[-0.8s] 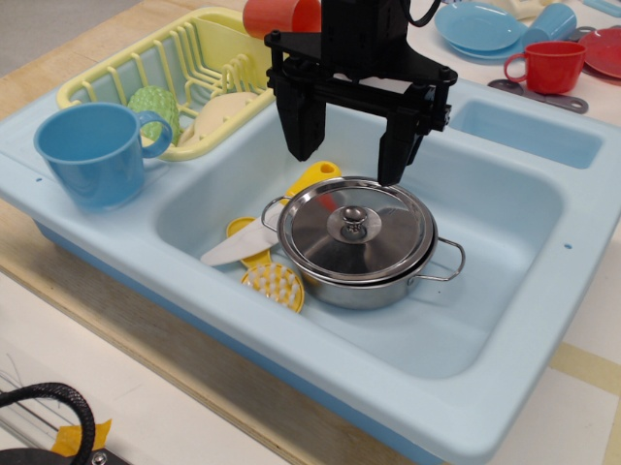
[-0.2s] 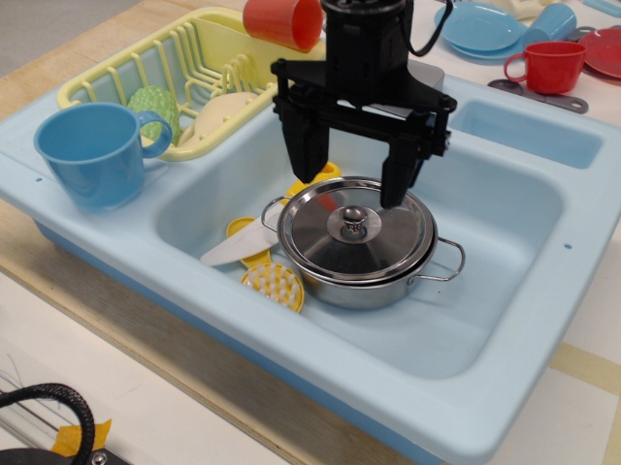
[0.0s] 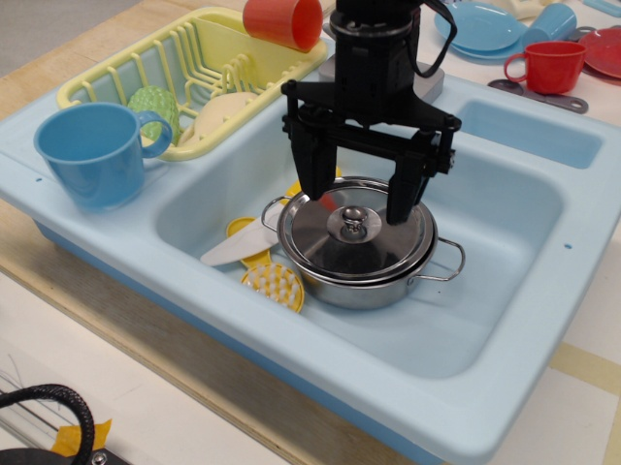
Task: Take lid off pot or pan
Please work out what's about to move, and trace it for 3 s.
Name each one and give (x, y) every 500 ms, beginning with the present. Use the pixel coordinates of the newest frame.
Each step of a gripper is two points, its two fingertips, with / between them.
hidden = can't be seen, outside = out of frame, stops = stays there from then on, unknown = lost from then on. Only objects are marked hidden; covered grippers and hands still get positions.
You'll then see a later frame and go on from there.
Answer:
steel pot lid: (355, 229) (356, 229) (356, 230) (362, 218) (396, 181) (468, 132) (506, 134)
black robot gripper: (315, 198)/(396, 223) (315, 213)/(388, 236) (326, 229)/(374, 241) (345, 221)/(372, 227) (378, 182)/(407, 188) (448, 135)/(478, 141) (487, 137)/(513, 142)

